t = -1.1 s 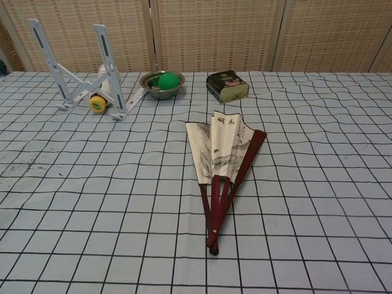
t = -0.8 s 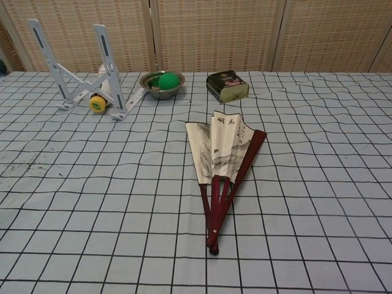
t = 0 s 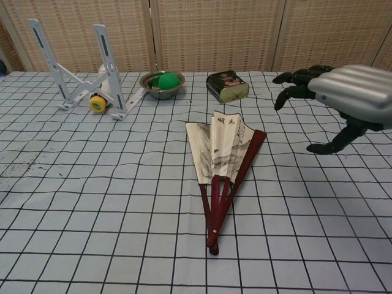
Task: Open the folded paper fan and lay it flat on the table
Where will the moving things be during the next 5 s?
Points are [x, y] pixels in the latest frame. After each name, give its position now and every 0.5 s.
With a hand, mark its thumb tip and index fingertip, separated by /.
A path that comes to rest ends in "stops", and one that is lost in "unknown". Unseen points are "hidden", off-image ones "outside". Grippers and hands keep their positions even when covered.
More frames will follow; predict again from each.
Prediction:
paper folding fan: [222, 162] [221, 163] [218, 162] [210, 149] [196, 113] [152, 81] [117, 71] [106, 63] [102, 60] [117, 60] [144, 74]
left robot hand: outside outside outside outside outside [31, 163]/[49, 132] [70, 145]/[79, 106] [87, 136]/[83, 100] [88, 122]/[76, 103] [66, 122]/[65, 107] [42, 136]/[48, 122]
right robot hand: [307, 148]/[276, 109] [264, 169]/[241, 142] [237, 178]/[223, 162] [224, 149]/[216, 144] [210, 96]/[203, 91] [175, 51]/[172, 42] [146, 33]/[147, 21] [134, 25]/[137, 11] [136, 18]/[139, 5] [173, 13]/[172, 2] [230, 29]/[222, 22]

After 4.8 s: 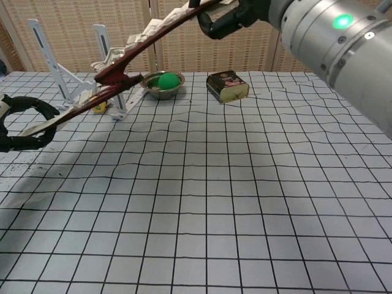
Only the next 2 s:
paper folding fan: [126, 61] [165, 88] [209, 128] [233, 172] [239, 199]
left robot hand: [53, 126]/[59, 115] [31, 147]/[36, 131] [17, 134]/[27, 125] [14, 135]/[25, 118] [17, 141]/[27, 113]
right robot hand: [200, 13]/[194, 5] [265, 47]/[255, 42] [306, 94]/[294, 91] [356, 170]/[323, 128] [391, 227]/[337, 146]

